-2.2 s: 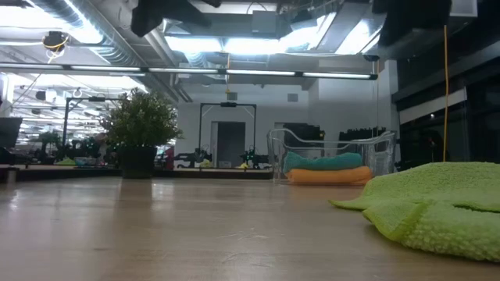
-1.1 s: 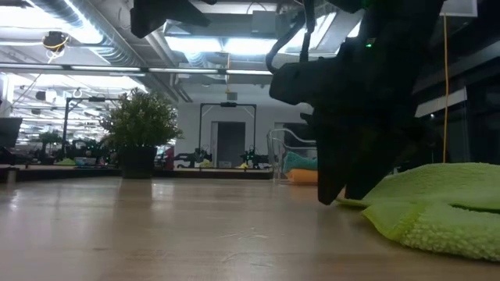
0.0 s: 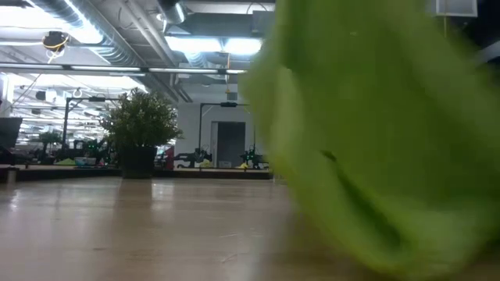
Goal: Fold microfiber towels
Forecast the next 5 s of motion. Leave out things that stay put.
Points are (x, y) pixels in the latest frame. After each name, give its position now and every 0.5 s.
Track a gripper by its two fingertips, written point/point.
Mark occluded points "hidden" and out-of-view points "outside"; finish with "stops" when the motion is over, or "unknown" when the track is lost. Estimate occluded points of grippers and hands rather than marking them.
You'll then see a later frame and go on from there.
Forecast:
green microfiber towel: (375, 129) (332, 129) (295, 132) (287, 130) (289, 116) (277, 111) (268, 109) (266, 110) (271, 109) (270, 108) (288, 115)
robot's left gripper: outside outside outside outside outside (199, 65)/(198, 51) (195, 116)/(196, 111) (199, 109)/(200, 103) (211, 111)/(213, 105) (225, 104)/(226, 97) (230, 90)/(228, 78)

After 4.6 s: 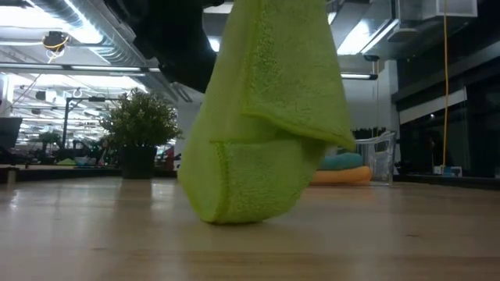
green microfiber towel: (267, 108) (293, 117) (354, 161) (380, 219) (375, 234) (375, 234) (375, 234) (374, 235) (373, 235) (372, 235) (368, 236)
robot's left gripper: (229, 100)/(230, 92) (231, 76)/(226, 60) (260, 63)/(252, 40) (276, 56)/(266, 25) (309, 139)/(305, 120) (405, 155)/(421, 141) (405, 189)/(418, 179) (421, 197)/(438, 189) (424, 201)/(442, 197) (415, 213)/(429, 217) (427, 201)/(441, 205)

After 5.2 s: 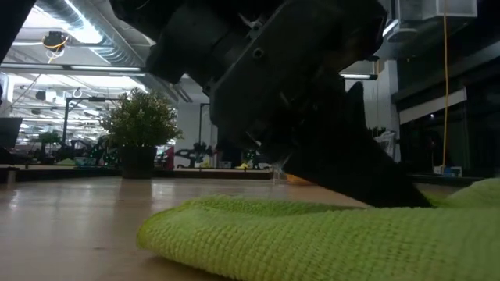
green microfiber towel: (367, 236) (391, 148) (324, 66) (332, 90) (368, 122) (404, 155) (420, 167) (425, 164) (427, 168) (420, 182) (391, 188)
robot's left gripper: (420, 215)/(425, 217) (382, 62)/(382, 62) (259, 13)/(259, 12) (255, 25)/(255, 24) (245, 27)/(245, 24) (357, 117)/(360, 99) (381, 160)/(385, 155) (373, 192)/(373, 193) (342, 203)/(344, 204) (371, 192)/(372, 191) (305, 227)/(304, 235)

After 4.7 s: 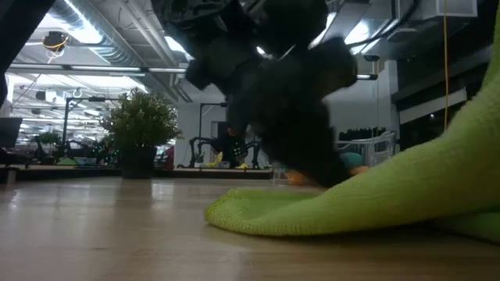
green microfiber towel: (418, 187) (373, 188) (329, 189) (293, 190) (293, 191) (293, 191) (293, 191) (293, 191) (291, 190) (258, 130) (242, 92)
robot's left gripper: (364, 203)/(364, 203) (270, 220)/(271, 227) (187, 174)/(183, 174) (202, 113)/(196, 105) (230, 138)/(227, 130) (224, 161)/(221, 149) (214, 183)/(206, 171) (228, 182)/(222, 177) (221, 174)/(221, 173) (214, 49)/(214, 49) outside
robot's right gripper: outside (435, 17)/(435, 17) (399, 77)/(399, 77) (390, 138)/(390, 138) (380, 143)/(380, 143) (377, 142)/(377, 142) (377, 142)/(377, 142) (378, 142)/(378, 142) (379, 142)/(380, 142) (381, 45)/(381, 45) outside

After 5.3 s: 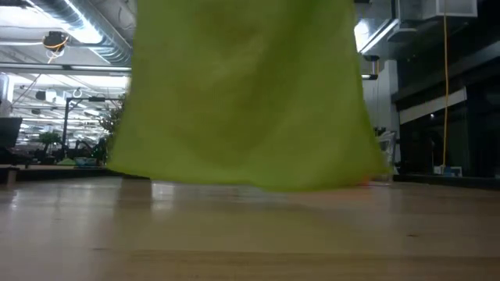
green microfiber towel: (244, 90) (251, 117) (258, 144) (262, 163) (264, 172) (262, 170) (266, 174) (285, 190) stops
robot's left gripper: outside outside (170, 20)/(170, 20) (185, 110)/(185, 110) (177, 118)/(177, 118) (153, 106)/(153, 106) (139, 101)/(137, 101) (135, 104)/(125, 103) (141, 110)/(132, 100) (101, 155)/(93, 145) (136, 164)/(125, 150)
robot's right gripper: outside outside (348, 56)/(348, 56) (334, 99)/(334, 99) (339, 103)/(339, 103) (345, 107)/(345, 107) (372, 140)/(372, 140) (383, 141)/(383, 141) (376, 139)/(376, 139) (374, 139)/(374, 139) (379, 142)/(379, 142)

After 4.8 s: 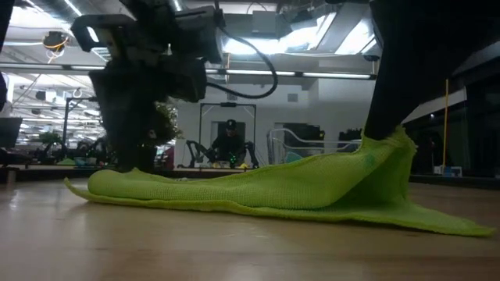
green microfiber towel: (285, 190) (286, 190) (286, 190) (284, 189) (279, 175) (277, 159) (281, 166) (285, 172) (285, 176) (281, 178) (289, 188)
robot's left gripper: (122, 157)/(113, 144) (142, 169)/(129, 155) (149, 187)/(132, 175) (140, 181)/(128, 173) (131, 143)/(130, 143) (180, 100)/(180, 100) (193, 139)/(193, 139) (183, 133)/(183, 133) (162, 129)/(162, 129) (139, 127)/(139, 127) (121, 138)/(120, 138)
robot's right gripper: (374, 139)/(374, 139) (384, 143)/(384, 143) (385, 144)/(385, 144) (387, 144)/(387, 144) (394, 135)/(394, 135) (354, 96)/(354, 96) (356, 123)/(356, 123) (369, 123)/(369, 123) (371, 120)/(371, 120) (372, 136)/(372, 136) (395, 154)/(395, 154)

